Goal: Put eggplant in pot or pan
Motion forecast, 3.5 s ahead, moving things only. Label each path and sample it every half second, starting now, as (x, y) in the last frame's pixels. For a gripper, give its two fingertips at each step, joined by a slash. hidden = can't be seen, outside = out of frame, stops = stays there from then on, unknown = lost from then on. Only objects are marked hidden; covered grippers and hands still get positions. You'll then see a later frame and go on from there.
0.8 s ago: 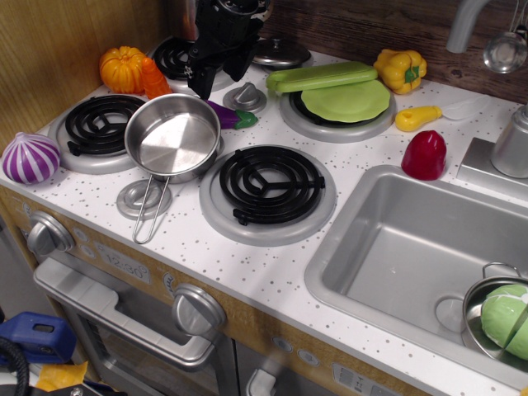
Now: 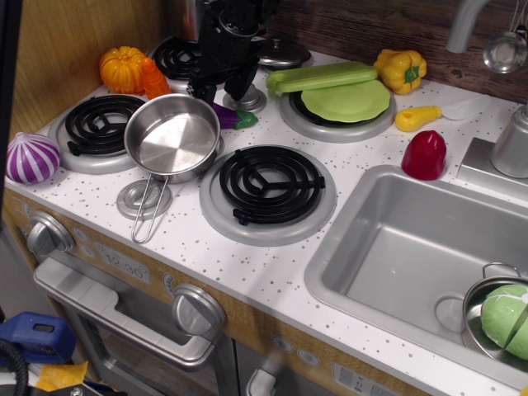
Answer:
purple toy eggplant: (221, 116) (217, 117) (214, 117) (214, 118) (216, 105) (216, 83) (189, 103) (162, 123)
steel pan with wire handle: (172, 140) (162, 150) (155, 155) stops
black robot gripper: (205, 106)/(236, 100) (193, 118)/(224, 106) (184, 125)/(216, 110) (185, 125)/(215, 110) (187, 111)/(216, 96) (185, 88)/(214, 73) (156, 108)/(184, 92) (127, 128)/(154, 112)

